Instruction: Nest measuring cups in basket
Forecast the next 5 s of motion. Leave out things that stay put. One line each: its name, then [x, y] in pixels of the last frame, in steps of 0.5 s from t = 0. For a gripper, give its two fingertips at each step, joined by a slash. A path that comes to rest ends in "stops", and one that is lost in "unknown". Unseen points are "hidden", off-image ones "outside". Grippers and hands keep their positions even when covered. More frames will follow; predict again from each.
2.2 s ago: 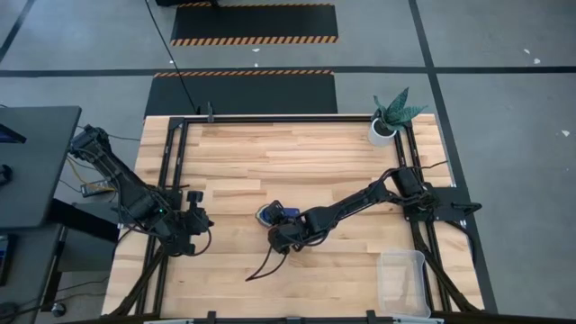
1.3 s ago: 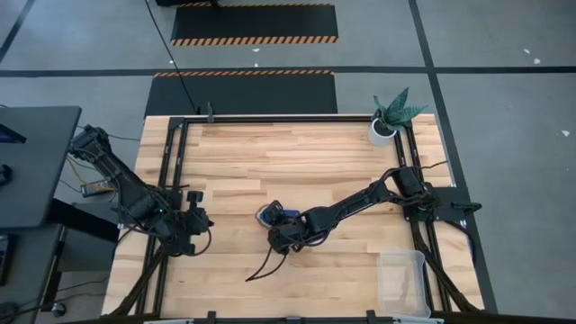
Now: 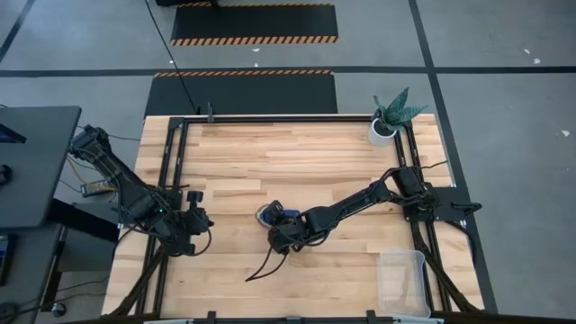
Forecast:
nested colorful measuring cups: [275, 216] [275, 215] [275, 215] [276, 214] [277, 214] [280, 212] [286, 215] [292, 215] [300, 217] [308, 218] [318, 217]
robot's right gripper: [276, 226]/[272, 221] [276, 225]/[272, 220] [276, 225]/[273, 220] [276, 225]/[273, 220] [278, 224]/[275, 219] [280, 222]/[277, 217] [286, 225]/[283, 220] [292, 225]/[289, 220] [292, 227]/[290, 221] [302, 230]/[301, 223] [310, 228]/[310, 222]

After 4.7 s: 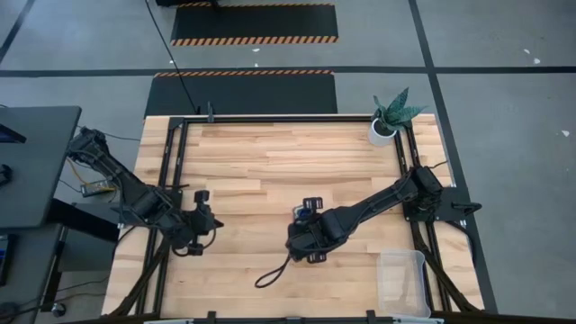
nested colorful measuring cups: [311, 219] [322, 216] [329, 221] [334, 224] [338, 229] [340, 232] [342, 235] [345, 239] [353, 244] [366, 256] [377, 266]
robot's right gripper: [305, 230]/[305, 223] [313, 226]/[314, 219] [320, 230]/[322, 224] [323, 233]/[324, 227] [330, 232]/[332, 226] [331, 235]/[334, 229] [333, 238]/[335, 232] [335, 241]/[338, 235] [341, 243]/[344, 237] [353, 258]/[356, 252] [362, 268]/[364, 262]

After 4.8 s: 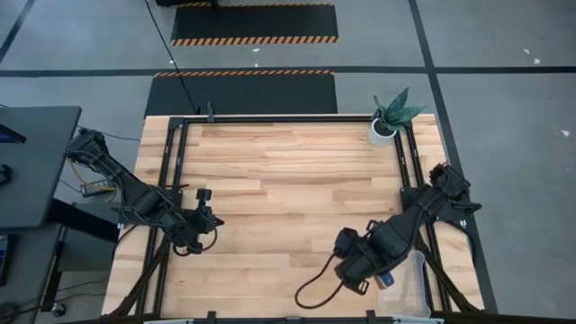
nested colorful measuring cups: [373, 264] [381, 269] [389, 274] [395, 280] [401, 284] [406, 284] [403, 282] stops
robot's right gripper: [359, 265]/[362, 258] [361, 267]/[364, 261] [366, 272]/[369, 266] [376, 277]/[380, 272] [392, 284]/[396, 278] [405, 279]/[410, 275] [399, 282]/[403, 278] [396, 281]/[400, 277] [395, 282]/[400, 278] [396, 284]/[402, 278] [393, 293]/[401, 283]

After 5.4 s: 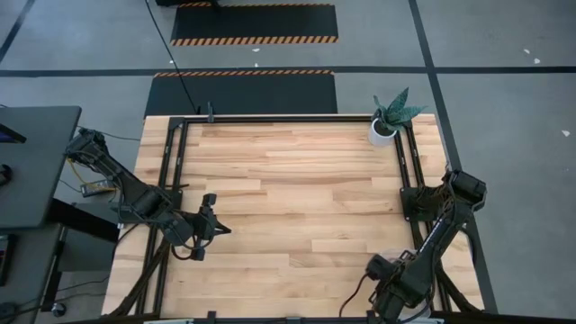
robot's left gripper: [231, 231]/[231, 232] [231, 231]/[231, 232] [231, 231]/[231, 232] [231, 238]/[231, 239] [225, 233]/[225, 234] [214, 226]/[214, 226] [192, 203]/[192, 204] [188, 178]/[188, 178] [190, 177]/[189, 178] [195, 182]/[195, 183] [206, 193]/[206, 194]
robot's right gripper: [389, 289]/[397, 279] [391, 288]/[398, 277] [391, 279]/[399, 268] [375, 269]/[382, 256] [370, 242]/[374, 226] [386, 210]/[389, 196] [389, 169]/[392, 158] [392, 147]/[398, 138] [392, 146]/[398, 139] [389, 149]/[395, 143] [386, 154]/[392, 148]

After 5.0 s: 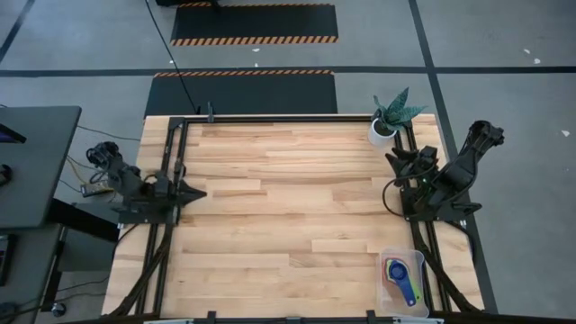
robot's left gripper: [206, 193]/[206, 194] [216, 201]/[216, 202] [216, 201]/[216, 202] [216, 197]/[216, 197] [216, 200]/[216, 200] stops
robot's right gripper: [386, 154]/[392, 148] [381, 161]/[387, 155] [386, 153]/[392, 151] [397, 143]/[401, 144] [400, 140]/[406, 140] [394, 143]/[404, 140] [393, 145]/[401, 142] [384, 153]/[392, 149] [381, 154]/[390, 147] [375, 165]/[382, 158] [370, 191]/[373, 180]

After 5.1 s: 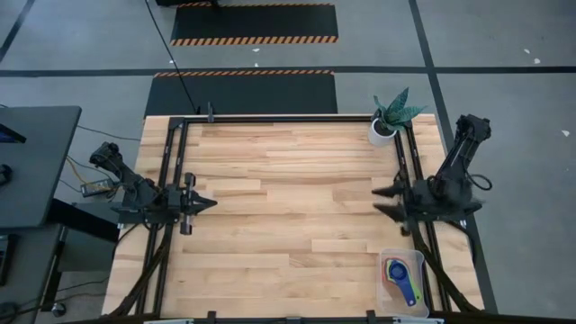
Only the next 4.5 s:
robot's right gripper: [370, 201]/[371, 189] [390, 244]/[381, 230] [388, 237]/[380, 223] [384, 230]/[376, 217] [380, 230]/[373, 217] stops

